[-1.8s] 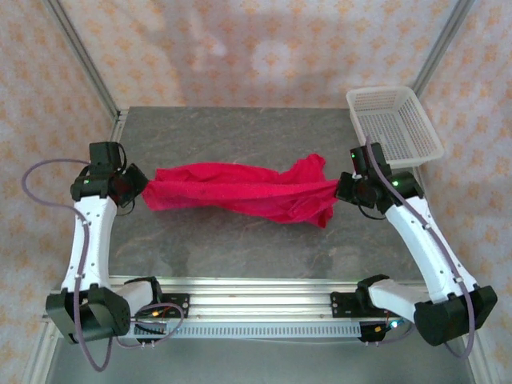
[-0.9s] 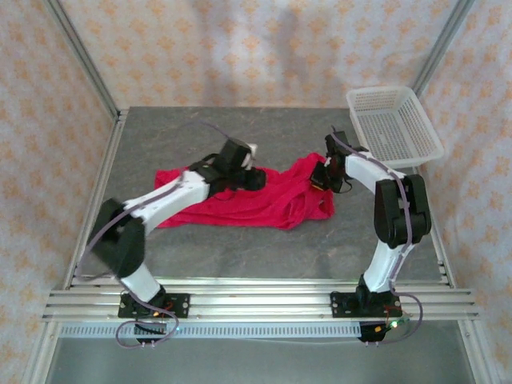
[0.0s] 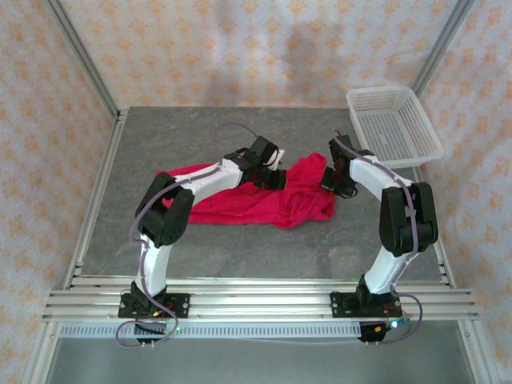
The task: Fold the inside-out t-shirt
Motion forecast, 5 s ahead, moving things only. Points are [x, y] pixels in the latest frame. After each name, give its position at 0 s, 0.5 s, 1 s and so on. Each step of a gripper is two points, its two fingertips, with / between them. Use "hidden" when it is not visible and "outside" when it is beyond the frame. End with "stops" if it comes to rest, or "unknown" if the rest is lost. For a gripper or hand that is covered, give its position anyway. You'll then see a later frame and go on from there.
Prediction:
red t-shirt: [246, 195] [246, 195] [246, 195] [241, 189] [237, 185] [237, 185] stops
robot's left gripper: [283, 185]/[283, 185] [283, 187]/[283, 187] [279, 188]/[279, 188] [258, 171]/[258, 171] [247, 174]/[247, 174] [256, 176]/[256, 176] [258, 178]/[258, 178] [255, 179]/[255, 179] [265, 185]/[265, 185] stops
robot's right gripper: [332, 191]/[332, 191] [310, 183]/[317, 185] [290, 196]/[297, 198] [294, 179]/[294, 179] [334, 220]/[339, 223] [305, 185]/[313, 190] [267, 175]/[276, 182] [314, 210]/[314, 210] [316, 200]/[321, 203] [289, 200]/[297, 202] [293, 204]/[293, 204]

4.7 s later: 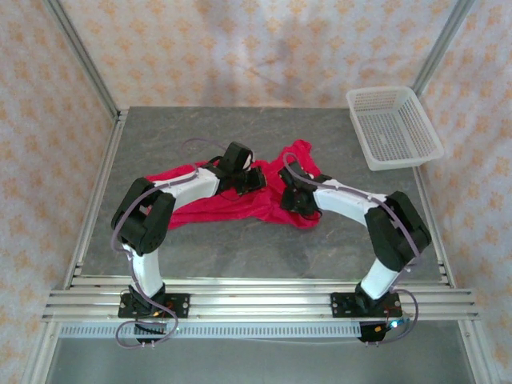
robot's left gripper: [264, 184]/[264, 184] [261, 181]/[261, 181] [265, 184]/[265, 184] [246, 182]/[252, 180] [242, 194]/[247, 193] [244, 196]/[247, 195] [268, 204]/[277, 202] [290, 206]/[290, 206] [278, 186]/[278, 186] [277, 203]/[278, 203] [275, 193]/[275, 193]
robot's right gripper: [287, 204]/[299, 207] [297, 189]/[297, 189] [314, 179]/[316, 180] [287, 204]/[299, 208] [271, 204]/[283, 205] [283, 200]/[283, 200] [310, 184]/[310, 184] [310, 187]/[310, 187] [329, 195]/[329, 195] [303, 199]/[304, 199] [289, 209]/[298, 213]

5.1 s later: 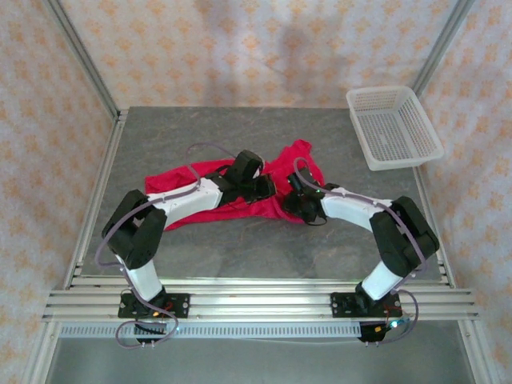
red t-shirt: [236, 188] [236, 188] [236, 188] [237, 187] [236, 187] [236, 187] [237, 187] [244, 186] stops
robot's left gripper: [274, 191]/[274, 191] [269, 194]/[269, 194] [268, 196]/[268, 196] [278, 191]/[278, 191] [266, 188]/[275, 184] [200, 198]/[210, 191] [181, 205]/[190, 197] [174, 211]/[181, 203] [177, 210]/[183, 202] stops
robot's right gripper: [288, 206]/[299, 212] [294, 198]/[294, 199] [296, 186]/[296, 186] [320, 182]/[320, 182] [301, 184]/[307, 185] [299, 199]/[308, 201] [309, 191]/[309, 191] [321, 170]/[321, 170] [310, 187]/[310, 187] [311, 187]/[314, 188] [319, 200]/[329, 202]

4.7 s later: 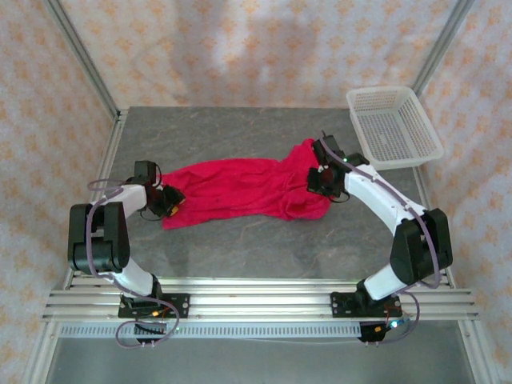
robot's left gripper: [177, 207]/[183, 201] [177, 207]/[183, 200] [178, 207]/[183, 201] [175, 204]/[181, 197] [163, 205]/[172, 197] [163, 205]/[172, 197] [167, 198]/[167, 198] [156, 169]/[156, 169] [153, 163]/[159, 158] [161, 191]/[168, 187] [163, 200]/[169, 197]
robot's right gripper: [313, 188]/[317, 189] [318, 199]/[330, 202] [322, 202]/[322, 202] [356, 167]/[356, 167] [346, 178]/[346, 178] [345, 178]/[345, 178] [343, 179]/[343, 179] [344, 170]/[345, 170] [347, 152]/[347, 152] stops

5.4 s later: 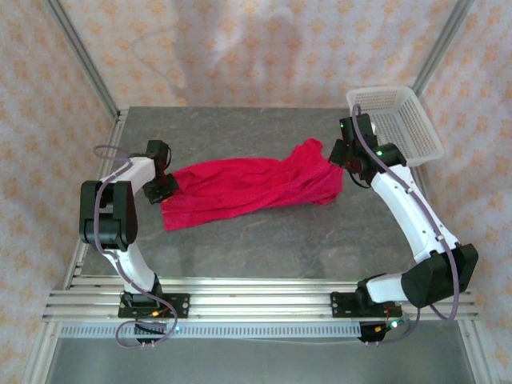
red t-shirt: [250, 185] [250, 185] [249, 182] [249, 166] [248, 151] [246, 139] [251, 149] [259, 186] [256, 205] stops
robot's left gripper: [166, 198]/[166, 198] [161, 199]/[171, 194] [167, 199]/[170, 198] [166, 189]/[166, 189] [150, 128]/[150, 128] [97, 58]/[97, 58] [81, 57]/[81, 57] [177, 121]/[177, 120] [177, 169]/[181, 165] [172, 187]/[181, 181] [171, 190]/[181, 184]
robot's right gripper: [345, 155]/[345, 155] [345, 155]/[345, 155] [345, 155]/[345, 155] [345, 154]/[345, 154] [355, 120]/[355, 120] [390, 64]/[390, 64] [449, 63]/[449, 63] [345, 94]/[345, 94] [334, 142]/[334, 142] stops

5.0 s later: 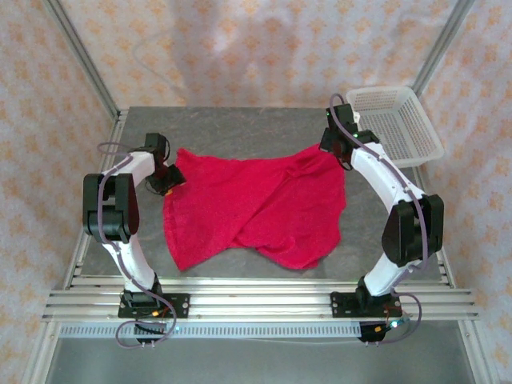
red t-shirt: [256, 205] [249, 181] [241, 156] [234, 132] [234, 121] [237, 129] [234, 148] [242, 117] [242, 117] [244, 167] [239, 199]
robot's left gripper: [171, 190]/[181, 184] [176, 188]/[176, 188] [166, 150]/[166, 150] [88, 58]/[88, 58] [43, 26]/[43, 26] [18, 30]/[18, 30] [74, 47]/[74, 47] [89, 58]/[89, 57] [82, 63]/[82, 62] [95, 98]/[95, 98] [122, 112]/[122, 112]
robot's right gripper: [336, 142]/[336, 142] [337, 140]/[337, 140] [342, 127]/[342, 127] [383, 68]/[383, 68] [452, 33]/[452, 33] [464, 51]/[464, 51] [410, 39]/[410, 39] [394, 48]/[394, 48] [409, 78]/[409, 78] [419, 108]/[419, 108] [359, 106]/[359, 106]

